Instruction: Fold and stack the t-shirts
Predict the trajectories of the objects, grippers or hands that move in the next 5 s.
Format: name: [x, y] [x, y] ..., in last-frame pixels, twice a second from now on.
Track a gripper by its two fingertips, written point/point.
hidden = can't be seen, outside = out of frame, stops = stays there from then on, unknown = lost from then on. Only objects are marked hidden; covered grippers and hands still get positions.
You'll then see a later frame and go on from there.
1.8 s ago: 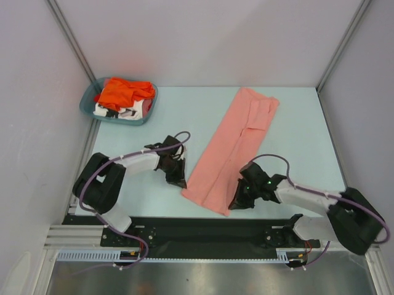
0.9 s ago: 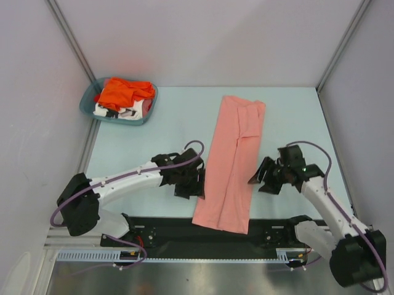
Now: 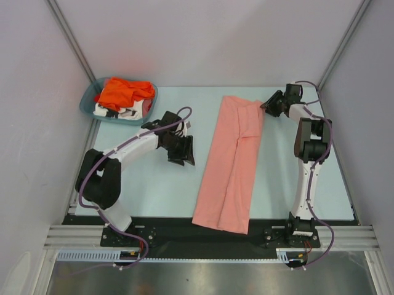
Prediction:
salmon pink t-shirt: [232, 165] [232, 160] [233, 155] [233, 154] stops
robot's left gripper: [184, 164]/[194, 164] [178, 167]/[187, 166] [180, 178]/[189, 176] [186, 195]/[194, 193] [193, 197]/[200, 195] [204, 209]/[211, 208] [209, 208]/[216, 206] [213, 209]/[214, 209] [209, 208]/[209, 208] stops
robot's right gripper: [261, 107]/[265, 111] [251, 98]/[251, 98] [245, 91]/[251, 100] [266, 124]/[280, 136] [256, 185]/[264, 190] [257, 206]/[266, 213] [258, 207]/[268, 214] [257, 206]/[266, 213] [252, 208]/[262, 214] [253, 209]/[261, 214] [253, 211]/[257, 214]

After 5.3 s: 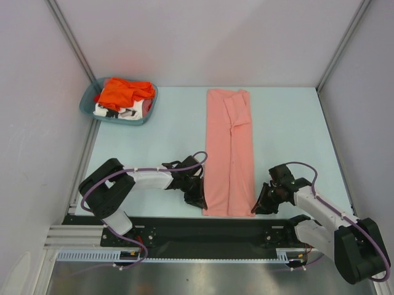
salmon pink t-shirt: [230, 154] [229, 152] [230, 136] [229, 131] [229, 128] stops
robot's left gripper: [206, 208]/[206, 208] [207, 205]/[207, 205] [214, 158]/[214, 158] [211, 140]/[211, 140] [213, 134]/[213, 134] [211, 133]/[212, 132] [201, 125]/[210, 118] [187, 144]/[199, 140] [187, 167]/[200, 164] [186, 167]/[198, 164] [197, 158]/[207, 156]
robot's right gripper: [252, 211]/[254, 212] [254, 202]/[254, 202] [256, 167]/[256, 167] [251, 138]/[251, 138] [250, 133]/[250, 133] [250, 131]/[250, 131] [256, 118]/[264, 124] [236, 137]/[247, 140] [231, 144]/[239, 144] [226, 126]/[235, 126] [231, 121]/[242, 121]

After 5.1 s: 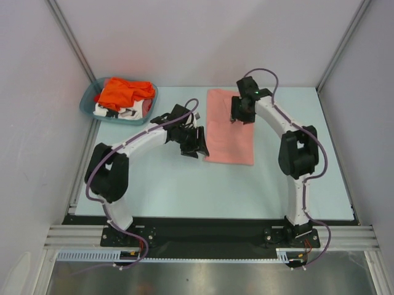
robot's left gripper: [198, 157]/[208, 155] [201, 153]/[206, 152] [201, 157]/[203, 157] [204, 158]/[207, 158] [206, 160]/[206, 160] [203, 164]/[203, 164] [196, 156]/[206, 153] [201, 128]/[207, 127] [206, 123]/[209, 122] stops
robot's right gripper: [234, 122]/[244, 123] [253, 145]/[256, 147] [254, 149]/[256, 150] [254, 150]/[255, 151] [254, 152]/[255, 153] [252, 145]/[254, 147] [248, 128]/[254, 133] [248, 124]/[254, 128] stops

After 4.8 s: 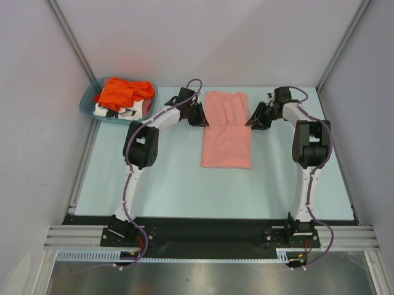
robot's left gripper: [207, 126]/[209, 125] [207, 125]/[207, 125] [204, 123]/[204, 123] [197, 122]/[201, 121] [213, 157]/[213, 157] [208, 162]/[208, 162] [208, 162]/[208, 162] [201, 165]/[205, 163] [195, 167]/[204, 164] [199, 170]/[205, 166] [201, 168]/[204, 165]
robot's right gripper: [247, 125]/[251, 128] [248, 128]/[250, 129] [249, 123]/[249, 123] [254, 122]/[262, 126] [226, 152]/[226, 152] [229, 166]/[229, 166] [245, 166]/[245, 166] [258, 165]/[259, 166] [248, 165]/[253, 171] stops

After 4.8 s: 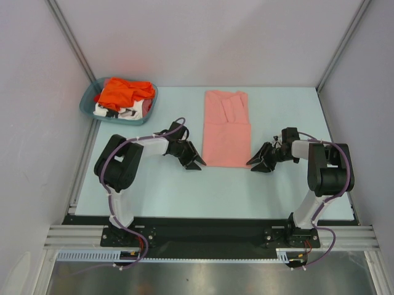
salmon pink t-shirt: [227, 130] [227, 130] [227, 130] [226, 130] [226, 131] [225, 133] [223, 143] [222, 153] [221, 148] [220, 142] [220, 136]
robot's left gripper: [200, 169]/[205, 165] [202, 167]/[204, 164] [202, 166]/[204, 164] [203, 164]/[203, 164] [203, 164]/[203, 164] [198, 167]/[198, 167] [194, 197]/[194, 197] [197, 187]/[197, 187] [198, 147]/[198, 147] [197, 126]/[197, 126] [197, 115]/[197, 115]
robot's right gripper: [247, 164]/[251, 169] [246, 162]/[251, 169] [246, 162]/[250, 170] [247, 163]/[250, 171] [248, 161]/[250, 165] [245, 168]/[245, 168] [248, 192]/[248, 192] [250, 190]/[250, 190] [245, 147]/[245, 147] [241, 125]/[241, 125] [239, 116]/[239, 116]

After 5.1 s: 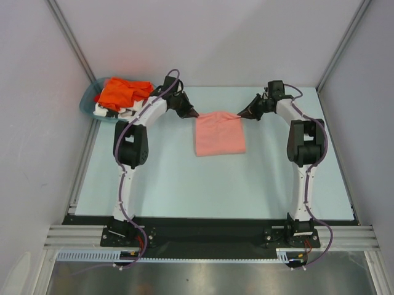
robot's left gripper: [198, 116]/[198, 116] [194, 114]/[200, 109] [203, 101]/[204, 101] [212, 115]/[212, 115] [207, 114]/[207, 114] [199, 110]/[202, 108] [215, 129]/[216, 129] [211, 148]/[211, 148] [209, 143]/[210, 142] [206, 147]/[206, 147] [197, 142]/[208, 142]
robot's right gripper: [238, 116]/[238, 116] [242, 109]/[245, 114] [233, 107]/[233, 107] [222, 115]/[222, 115] [228, 112]/[228, 112] [242, 106]/[242, 107] [232, 108]/[232, 108] [235, 142]/[235, 142] [235, 134]/[235, 134] [238, 149]/[238, 149] [255, 142]/[258, 146]

